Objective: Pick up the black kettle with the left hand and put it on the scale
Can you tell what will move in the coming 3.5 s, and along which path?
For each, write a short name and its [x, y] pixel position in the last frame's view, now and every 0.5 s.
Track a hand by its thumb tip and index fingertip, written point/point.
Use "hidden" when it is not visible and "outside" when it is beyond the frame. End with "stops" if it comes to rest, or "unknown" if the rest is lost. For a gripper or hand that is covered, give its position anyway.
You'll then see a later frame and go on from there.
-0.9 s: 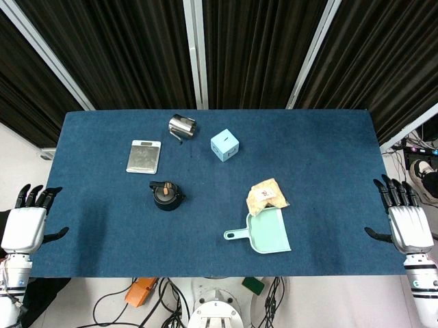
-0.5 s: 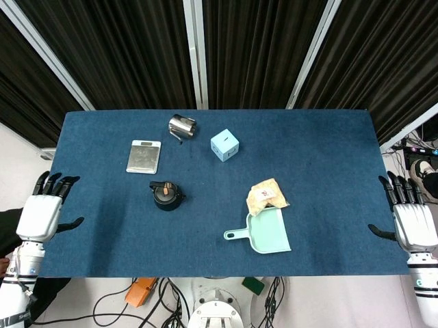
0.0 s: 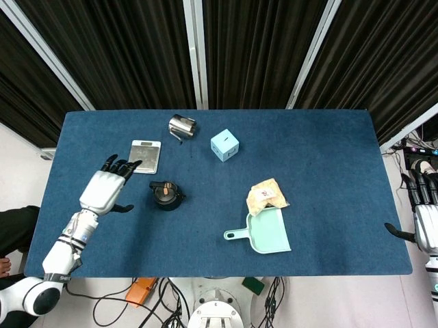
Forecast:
black kettle: [167, 195] [167, 195] [167, 195] [167, 195] [166, 196] [164, 196] [153, 189] [142, 182]
left robot hand: [133, 206]/[141, 162] [158, 208]/[170, 174] [167, 208]/[173, 180] [174, 213]/[174, 186] [179, 215]/[174, 188] [184, 203]/[169, 186] [175, 185]/[157, 176] [158, 173]/[143, 169]
right robot hand: [385, 224]/[402, 175] [386, 224]/[403, 175] [386, 227]/[404, 178] [386, 229]/[404, 181] [387, 231]/[406, 183] [389, 231]/[409, 183] stops

